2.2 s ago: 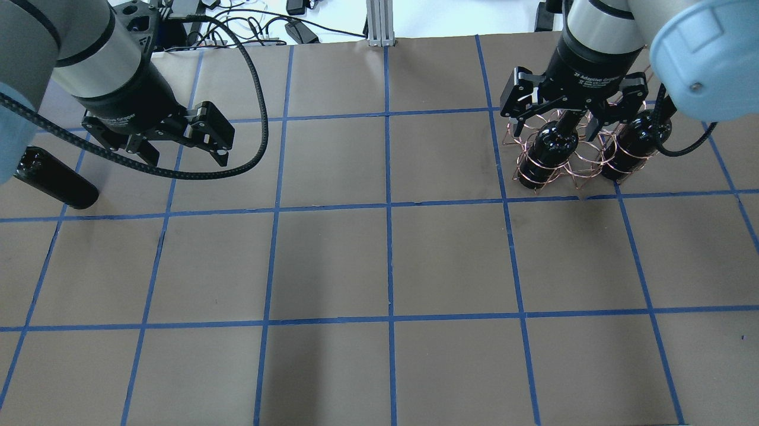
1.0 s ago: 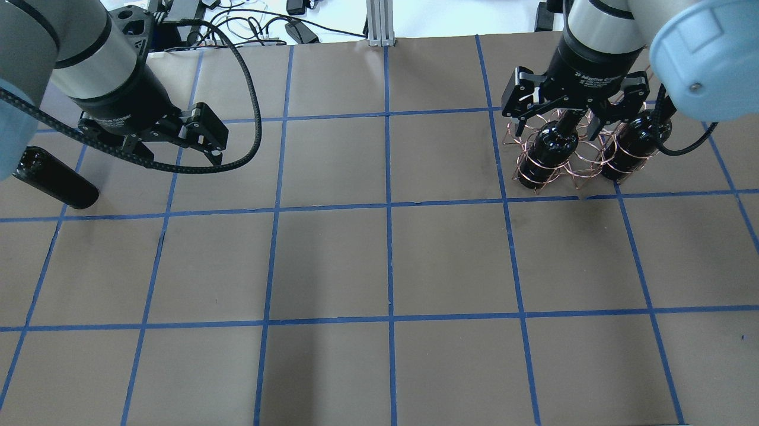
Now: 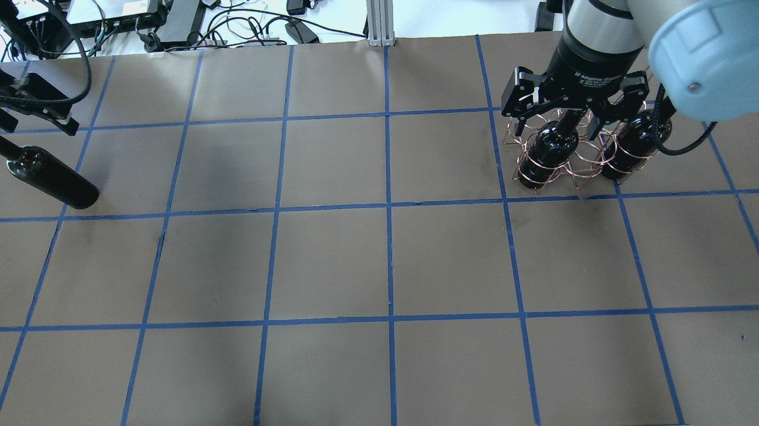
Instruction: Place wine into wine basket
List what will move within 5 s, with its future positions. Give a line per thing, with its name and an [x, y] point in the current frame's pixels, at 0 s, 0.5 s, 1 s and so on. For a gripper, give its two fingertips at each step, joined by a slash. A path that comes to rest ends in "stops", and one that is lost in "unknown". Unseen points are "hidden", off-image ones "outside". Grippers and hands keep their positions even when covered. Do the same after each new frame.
dark wine bottle: [50, 175] [50, 175] [50, 175] [50, 175] [50, 175] [50, 175] [48, 176] [53, 171] [86, 161] [161, 182] [236, 203]
robot's left gripper: [16, 128]/[72, 130] outside/[22, 131] outside/[11, 138] outside/[7, 142] outside/[13, 145] outside/[14, 148] outside/[13, 150] outside/[8, 151] [33, 121]/[49, 123] [124, 128]/[141, 129] [196, 172]/[214, 174]

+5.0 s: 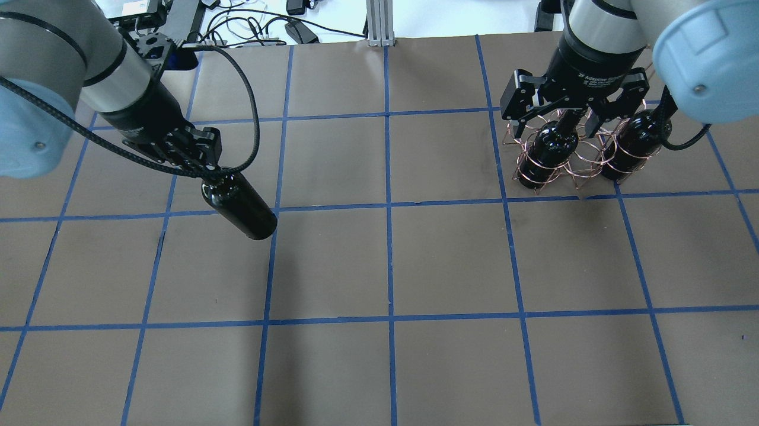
dark wine bottle: [237, 204] [255, 238] [261, 257] [263, 265] [264, 267] [264, 269] stops
robot's left gripper: [197, 173]/[215, 174] [221, 214]/[239, 215] [230, 234]/[248, 236] [231, 238]/[249, 240] [234, 237]/[252, 239] [235, 237]/[253, 238] [217, 227]/[259, 231] [193, 206]/[247, 211] [104, 170]/[163, 173] [19, 164]/[78, 164] outside/[47, 171]
robot's right gripper: [519, 132]/[586, 132] [521, 134]/[588, 133] [521, 136]/[588, 134] [522, 139]/[588, 132] [522, 137]/[588, 130] [523, 138]/[588, 130] [523, 138]/[588, 130] [512, 141]/[578, 135] [451, 149]/[516, 145] [379, 176]/[443, 175] [279, 199]/[341, 205]

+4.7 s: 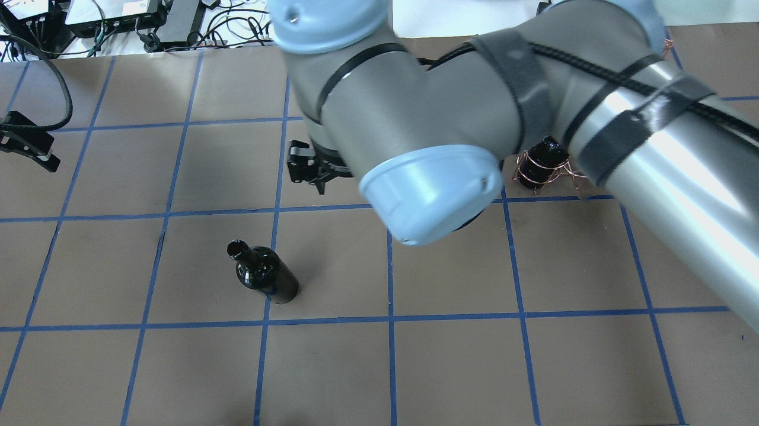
dark wine bottle: [264, 275] [264, 275] hidden [264, 275] [264, 275] [264, 275] [264, 275] [264, 275] [296, 262] [360, 238] [424, 213]
robot's left gripper: outside/[55, 167] outside/[42, 175] outside/[31, 177] outside/[33, 175] outside/[32, 173] outside/[34, 176] outside/[36, 177] outside/[30, 180] outside/[30, 180] outside/[31, 179] outside/[50, 166]
robot's right gripper: [330, 187]/[393, 189] [253, 216]/[313, 223] [223, 238]/[281, 248] [223, 252]/[278, 260] [226, 259]/[276, 266] [234, 258]/[268, 263] [238, 254]/[261, 258] [231, 250]/[265, 256] [241, 252]/[259, 255] [251, 234]/[271, 237] [375, 176]/[400, 178]

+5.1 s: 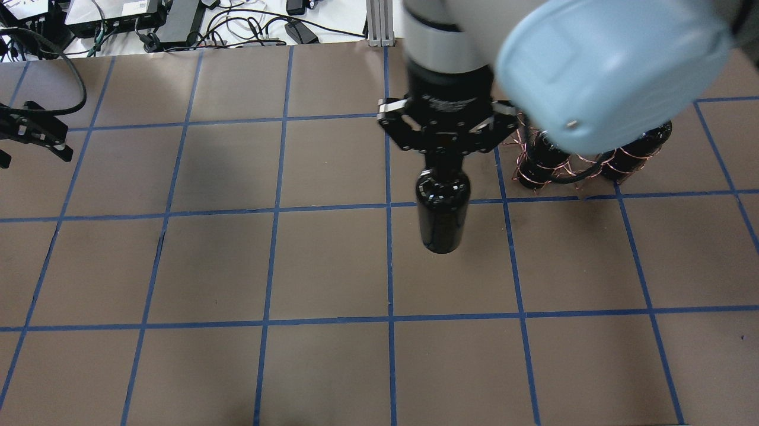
dark wine bottle: [442, 206] [595, 180] [662, 149] [653, 114] [636, 93] [626, 101] [622, 106] [618, 110] [614, 117] [608, 125] [603, 133]
robot's left gripper: [11, 163]/[68, 157] [84, 149]/[142, 143] [117, 145]/[174, 137] [137, 145]/[195, 140] [138, 158]/[198, 156] [140, 166]/[200, 165] [138, 167]/[199, 165] [134, 167]/[195, 167] [137, 171]/[198, 170] [142, 175]/[203, 175] [143, 176]/[204, 177]
robot's right gripper: [430, 162]/[456, 164] [611, 125]/[641, 122] [706, 92]/[733, 88] [687, 60]/[712, 56] [665, 44]/[688, 39] [655, 53]/[675, 47] [648, 60]/[668, 54] [645, 64]/[664, 59] [640, 69]/[659, 64] [631, 81]/[648, 76] [624, 91]/[641, 86]

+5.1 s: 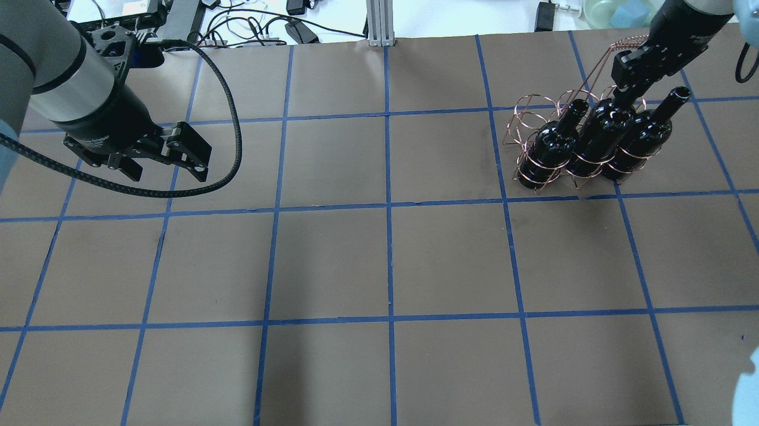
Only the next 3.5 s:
robot's right gripper: [623, 94]/[640, 89] [616, 101]/[633, 97] [611, 102]/[632, 97] [613, 86]/[662, 78] [571, 93]/[636, 87] [508, 117]/[577, 113] [508, 131]/[576, 126] [511, 129]/[579, 124]

